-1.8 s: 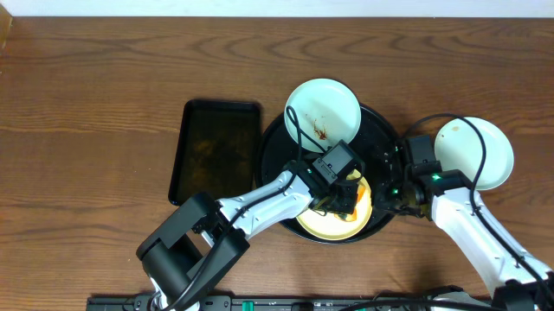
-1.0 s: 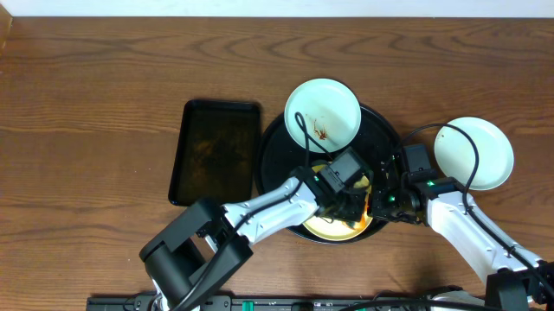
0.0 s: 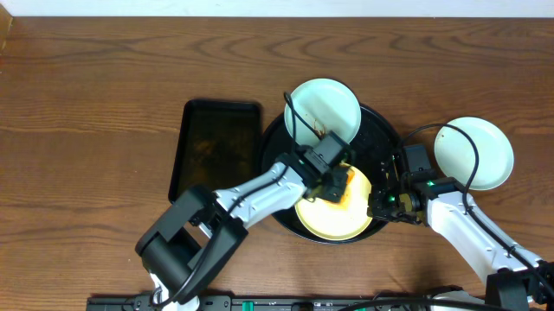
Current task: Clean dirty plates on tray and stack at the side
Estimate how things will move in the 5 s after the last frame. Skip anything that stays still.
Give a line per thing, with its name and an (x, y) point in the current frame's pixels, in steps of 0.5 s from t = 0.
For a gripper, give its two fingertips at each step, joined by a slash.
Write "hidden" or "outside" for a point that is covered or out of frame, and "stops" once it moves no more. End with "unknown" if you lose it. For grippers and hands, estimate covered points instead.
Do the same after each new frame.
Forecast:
yellow plate: (334, 201) (335, 201) (335, 201) (334, 201) (334, 201) (333, 202) (333, 202) (334, 203) (335, 202) (350, 182) (376, 156)
orange and green sponge: (340, 186) (345, 200) (347, 209) (338, 198) (330, 187) (318, 179) (302, 178) (275, 171) (234, 154) (219, 153) (215, 162)
robot's left gripper: (332, 185)/(333, 185) (323, 182)/(324, 182) (344, 217)/(345, 218) (349, 221)/(350, 222) (339, 183)/(341, 184) (305, 196)/(307, 196) (306, 193)/(307, 194) (266, 170)/(268, 170) (219, 149)/(221, 148) (216, 157)/(217, 156) (211, 168)/(212, 167)
robot's right gripper: (372, 208)/(372, 208) (372, 208)/(372, 208) (372, 208)/(372, 208) (372, 208)/(372, 208) (372, 208)/(372, 208) (372, 209)/(372, 209) (368, 206)/(375, 207) (371, 207)/(371, 207) (370, 205)/(370, 205) (388, 176)/(388, 176) (421, 148)/(421, 148)

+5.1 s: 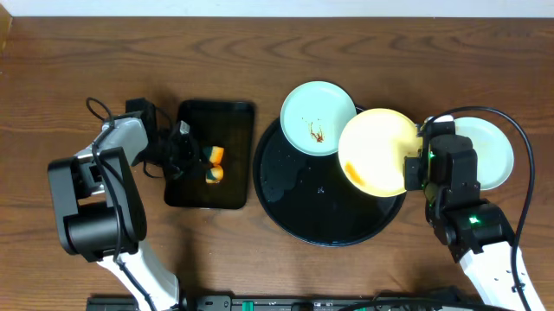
yellow plate: (381, 152) (395, 145) (403, 143) (406, 143) (437, 139) (461, 137) (469, 147) (473, 154) stops
pale green plate: (319, 118) (319, 118) (319, 118) (319, 118) (319, 118) (319, 118) (319, 118) (319, 118) (319, 118) (319, 124) (320, 138)
orange and green sponge: (214, 164) (201, 154) (205, 168) (225, 160) (229, 155) (229, 154) (228, 155) (226, 155) (226, 155) (231, 156) (244, 156)
robot's left gripper: (210, 168)/(211, 167) (197, 151)/(198, 151) (203, 164)/(205, 164) (223, 164)/(224, 163) (226, 155)/(228, 155) (226, 156)/(227, 156) (224, 157)/(225, 157) stops
robot's right gripper: (425, 148)/(425, 148) (434, 138)/(434, 138) (440, 133)/(440, 133) (441, 137)/(441, 137) (482, 144)/(482, 144) (506, 154)/(506, 154) (515, 159)/(517, 161) (437, 126)/(451, 133) (371, 99)/(389, 99) (353, 119)/(367, 120) (355, 134)/(355, 134)

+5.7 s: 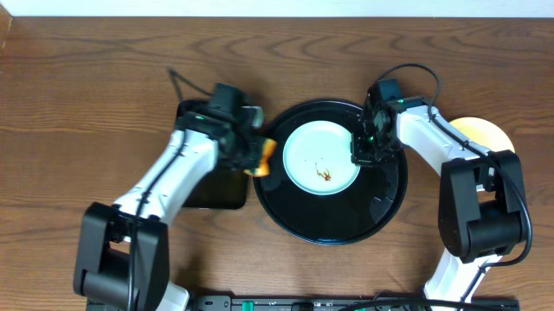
pale green plate: (321, 157) (316, 167) stops
orange and green sponge: (262, 157) (307, 154) (325, 172) (332, 180) (312, 170) (295, 166) (306, 173) (333, 181) (299, 161) (268, 153) (237, 145)
robot's left gripper: (259, 158)/(261, 158) (304, 158)/(305, 158) (332, 184)/(333, 184) (330, 183)/(332, 183) (304, 172)/(305, 172) (283, 161)/(284, 161) (302, 173)/(303, 173) (330, 183)/(331, 183) (291, 161)/(292, 161) (270, 151)/(272, 151) (230, 145)/(232, 144)
robot's right gripper: (358, 164)/(358, 164) (352, 169)/(352, 169) (352, 169)/(352, 169) (352, 169)/(352, 169) (352, 171)/(352, 171) (352, 171)/(352, 171) (352, 172)/(352, 172) (352, 172)/(352, 172) (352, 172)/(352, 172) (347, 172)/(356, 173) (349, 166)/(349, 166)

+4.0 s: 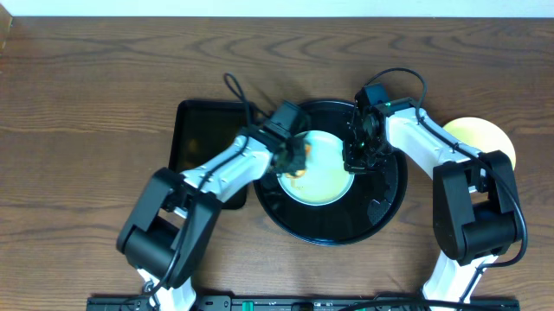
orange and green sponge: (299, 161) (268, 153) (237, 145) (223, 142) (232, 148) (240, 152) (242, 154) (237, 159) (242, 144) stops
black rectangular tray: (210, 154) (210, 154) (210, 154) (209, 154) (207, 156) (207, 158) (209, 159) (204, 164) (206, 163) stops
robot's left gripper: (291, 161)/(292, 161) (270, 151)/(272, 151) (230, 145)/(232, 144) (223, 146)/(224, 146) (211, 166)/(213, 165) (245, 153)/(246, 153) (243, 158)/(244, 157) (227, 165)/(234, 164) (244, 136)/(250, 136) (247, 132)/(253, 131) (230, 145)/(238, 144)

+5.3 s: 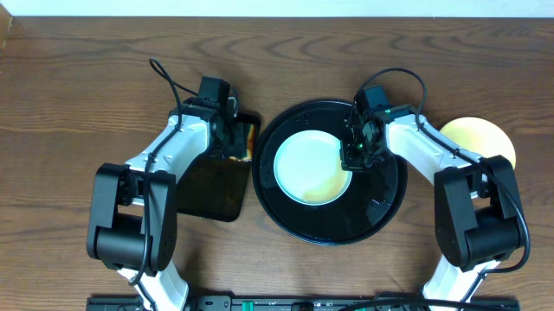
pale green plate: (313, 168) (313, 168) (313, 168) (313, 168) (313, 168) (313, 168) (313, 168) (317, 165) (341, 152) (356, 139) (344, 131)
orange and green sponge: (242, 143) (229, 157) (230, 159) (230, 160) (230, 160) (233, 152) stops
robot's left gripper: (235, 148)/(237, 148) (224, 159)/(227, 158) (225, 152)/(230, 152) (236, 128)/(237, 128) (247, 126)/(248, 126) (250, 103)/(254, 103) (245, 119)/(250, 119) (233, 160)/(235, 160) (218, 165)/(219, 165) (213, 164)/(218, 164) (213, 164)/(218, 164)
robot's right gripper: (348, 168)/(348, 168) (348, 168)/(348, 168) (348, 168)/(348, 168) (348, 168)/(348, 168) (348, 168)/(348, 168) (349, 169)/(349, 169) (347, 169)/(350, 169) (349, 168)/(349, 168) (383, 137)/(383, 137) (385, 126)/(385, 126) (364, 121)/(364, 121)

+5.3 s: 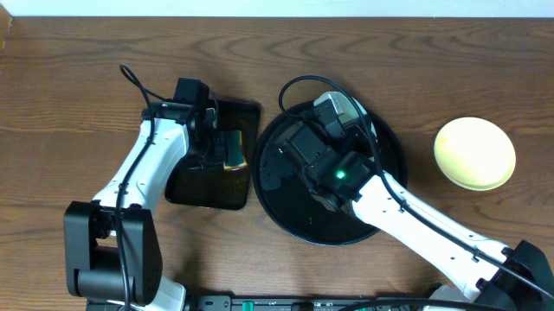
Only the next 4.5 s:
pale green plate: (345, 128) (349, 124) (400, 124) (461, 137) (474, 151) stops
robot's left gripper: (213, 164)/(218, 164) (211, 165)/(220, 163) (211, 165)/(220, 163) (210, 165)/(221, 163) (210, 165)/(221, 163) (199, 167)/(230, 162) (179, 156)/(214, 152) (161, 184)/(199, 180) stops
robot's right gripper: (368, 118)/(368, 118) (371, 122)/(371, 122) (454, 123)/(454, 123) (506, 148)/(506, 148) (510, 149)/(524, 161) (462, 140)/(485, 153) (430, 138)/(474, 151) (434, 169)/(482, 179) (433, 177)/(481, 188) (433, 179)/(481, 189)

